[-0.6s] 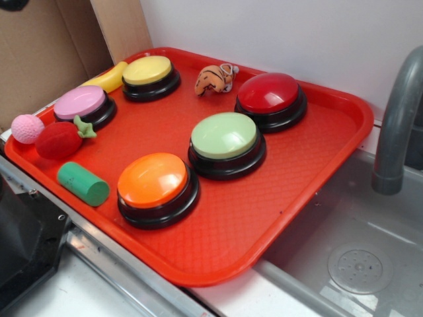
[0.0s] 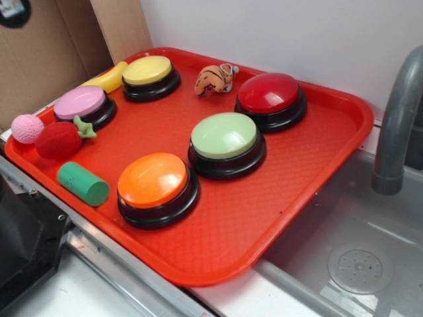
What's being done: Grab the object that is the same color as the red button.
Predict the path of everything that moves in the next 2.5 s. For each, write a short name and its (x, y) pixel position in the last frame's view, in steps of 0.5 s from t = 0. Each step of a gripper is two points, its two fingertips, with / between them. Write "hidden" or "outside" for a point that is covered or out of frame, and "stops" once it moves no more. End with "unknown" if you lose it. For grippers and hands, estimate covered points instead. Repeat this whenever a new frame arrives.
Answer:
red plush strawberry: (63, 139) (63, 139) (63, 139) (62, 139) (57, 141) (54, 141)
robot's right gripper: outside/(22, 18) (3, 55)/(42, 67) (23, 103)/(64, 114) (39, 130)/(80, 143) (40, 140)/(77, 151) (43, 142)/(72, 150)

